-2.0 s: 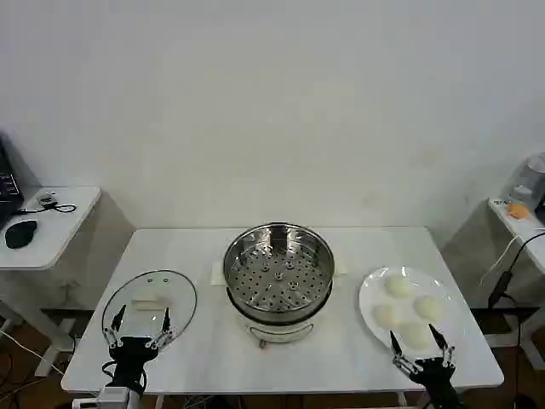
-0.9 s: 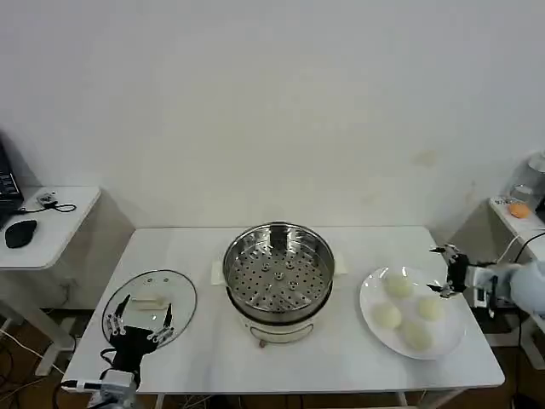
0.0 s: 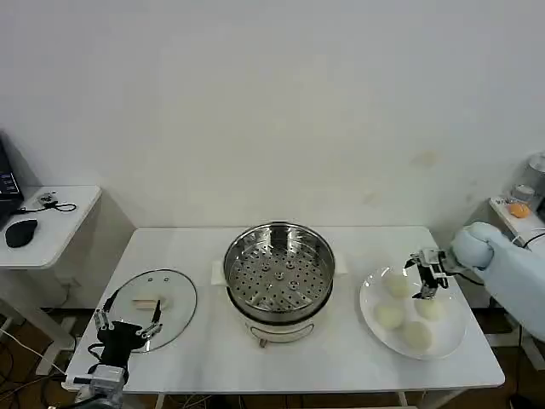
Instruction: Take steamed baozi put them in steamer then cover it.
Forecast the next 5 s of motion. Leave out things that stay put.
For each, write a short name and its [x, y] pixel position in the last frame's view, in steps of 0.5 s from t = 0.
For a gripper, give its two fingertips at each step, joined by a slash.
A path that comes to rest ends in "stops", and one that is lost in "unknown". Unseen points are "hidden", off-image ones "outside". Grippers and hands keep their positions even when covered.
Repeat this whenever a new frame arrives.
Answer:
white steamed baozi: [398, 285] [398, 285] [401, 276] [404, 267] [349, 241] [299, 225] [278, 242] [276, 243] stops
robot's left gripper: [123, 288]/[159, 297] [121, 289]/[157, 298] [121, 288]/[158, 297] [119, 290]/[156, 299] [113, 288]/[149, 297] [104, 289]/[141, 297] [97, 290]/[135, 297] [97, 290]/[135, 297] [101, 288]/[139, 295] [114, 279]/[152, 288] [109, 277]/[147, 287]
robot's right gripper: [405, 298]/[399, 273] [403, 299]/[398, 279] [405, 294]/[400, 279] [400, 261]/[395, 245] [343, 221]/[335, 205] [294, 243]/[280, 231] [285, 251]/[269, 243] [286, 250]/[263, 242] [293, 237]/[268, 225] [357, 236]/[337, 213] [404, 293]/[393, 265]

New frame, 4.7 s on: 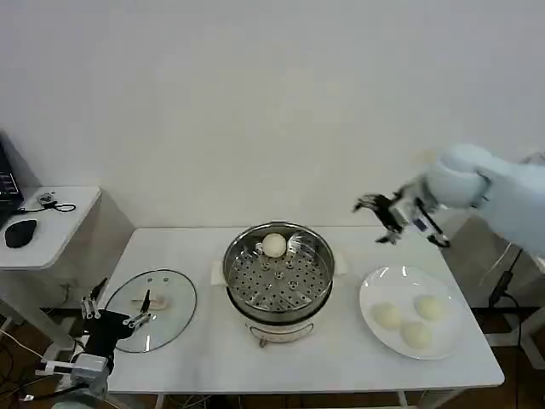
white steamed baozi: [387, 315] [387, 315] [387, 315] [387, 315] [387, 311] [374, 271] [325, 238] [278, 248] [257, 262] [251, 270] [252, 271]
robot's left gripper: [112, 276]/[149, 286] [110, 277]/[148, 287] [107, 280]/[144, 289] [103, 282]/[141, 291] [105, 281]/[142, 290] [107, 278]/[144, 288] [101, 277]/[138, 286] [92, 275]/[130, 284] [88, 276]/[127, 284] [88, 275]/[128, 283] [98, 272]/[137, 281]
robot's right gripper: [388, 260]/[373, 233] [405, 310]/[395, 281] [399, 329]/[390, 301] [393, 332]/[384, 305] [388, 322]/[383, 307] [373, 265]/[369, 248] [307, 245]/[302, 227] [266, 270]/[263, 251] [250, 278]/[248, 259] [251, 279]/[248, 252] [304, 255]/[297, 226]

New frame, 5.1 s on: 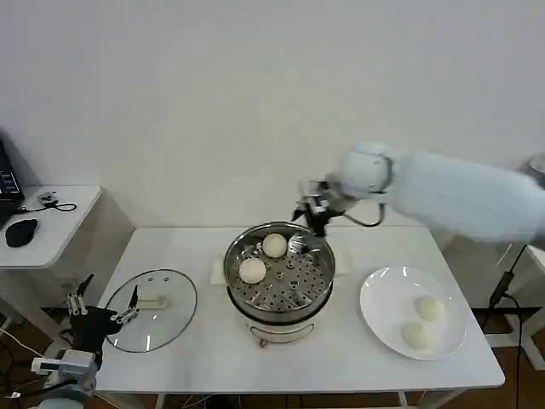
white steamed baozi: [416, 335] [416, 335] [416, 335] [416, 335] [417, 326] [417, 316] [392, 267] [338, 234] [290, 275] [284, 296] [282, 299]
robot's left gripper: [100, 272]/[138, 281] [111, 272]/[148, 282] [114, 277]/[150, 287] [115, 281]/[151, 291] [114, 282]/[149, 291] [111, 280]/[147, 289] [104, 279]/[140, 289] [98, 280]/[135, 289] [85, 283]/[123, 291] stops
robot's right gripper: [317, 256]/[309, 227] [405, 299]/[392, 270] [439, 344]/[424, 314] [426, 353]/[412, 324] [420, 351]/[409, 327] [418, 342]/[409, 322] [398, 268]/[390, 248] [324, 243]/[311, 224] [298, 295]/[279, 281] [293, 313]/[271, 303] [299, 302]/[271, 290]

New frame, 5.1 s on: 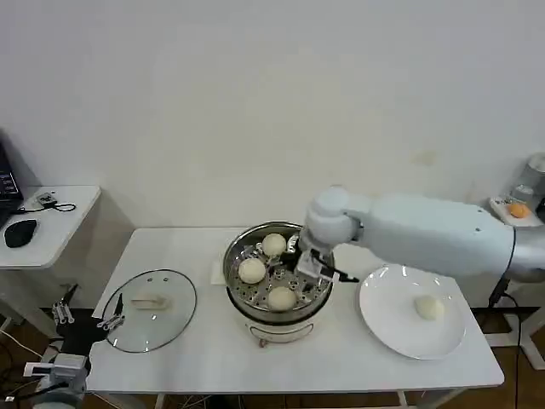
white steamed baozi: [429, 308] [429, 308] [429, 308] [429, 308] [428, 305] [425, 291] [421, 276] [410, 265] [370, 263] [329, 261] [297, 260]
robot's left gripper: [83, 282]/[122, 289] [92, 276]/[130, 285] [101, 272]/[137, 282] [103, 275]/[140, 285] [99, 279]/[136, 288] [99, 279]/[135, 289] [97, 276]/[134, 286] [91, 275]/[129, 284] [89, 273]/[127, 282] [86, 272]/[124, 281] [83, 271]/[122, 280]
robot's right gripper: [299, 294]/[271, 280] [316, 247]/[297, 223] [403, 261]/[391, 234] [440, 303]/[431, 275] [440, 320]/[432, 294] [434, 324]/[428, 300] [435, 317]/[430, 298] [409, 263]/[405, 242] [337, 230]/[335, 208] [301, 259]/[301, 238] [298, 275]/[299, 254]

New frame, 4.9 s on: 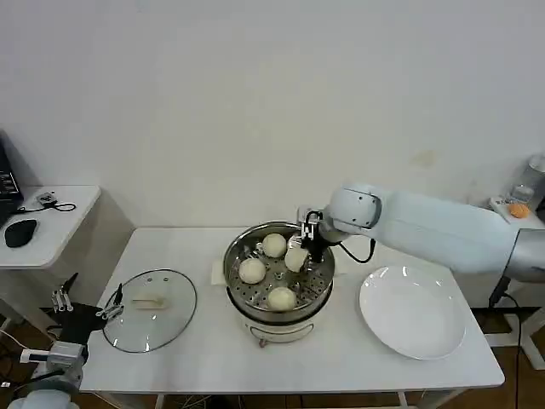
robot's left gripper: [83, 270]/[122, 279] [81, 271]/[120, 280] [80, 272]/[119, 280] [85, 276]/[124, 284] [90, 278]/[129, 285] [100, 287]/[133, 301] [136, 297]/[151, 316] [145, 283]/[152, 302] [143, 281]/[149, 300] [144, 276]/[149, 296] [148, 285]/[148, 285]
robot's right gripper: [297, 273]/[298, 252] [299, 281]/[300, 255] [297, 265]/[299, 238] [299, 247]/[305, 217] [291, 202]/[315, 175] [388, 234]/[423, 225] [439, 255]/[479, 252] [449, 267]/[490, 266] [452, 269]/[494, 269] [449, 272]/[492, 272] [445, 274]/[487, 274]

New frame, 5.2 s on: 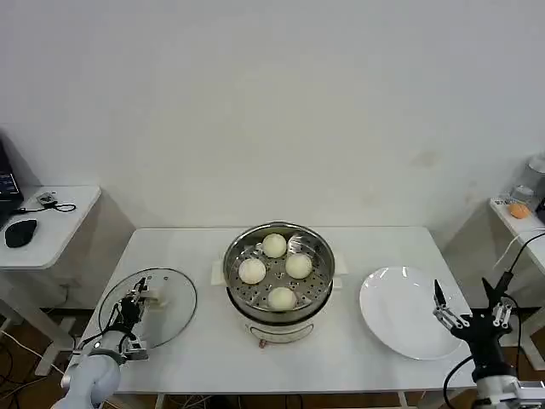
glass lid with cream handle: [148, 308] [141, 296] [134, 261] [167, 247] [207, 249] [244, 252] [261, 258] [273, 263] [279, 267] stops
robot's left gripper: [149, 285]/[149, 285] [142, 272]/[142, 272] [126, 233]/[126, 233] [162, 221]/[162, 221] [202, 221]/[202, 221] [241, 222]/[241, 222] [263, 229]/[263, 229] [276, 234]/[276, 234] [281, 238]/[281, 238] [278, 224]/[281, 246] [273, 229]/[277, 251]
robot's right gripper: [442, 276]/[483, 275] [434, 276]/[474, 274] [427, 280]/[466, 277] [410, 282]/[447, 279] [391, 287]/[427, 283] [390, 289]/[426, 285] [387, 291]/[422, 287] [383, 292]/[418, 288] [379, 293]/[414, 289] [376, 294]/[411, 290] [373, 295]/[408, 291]

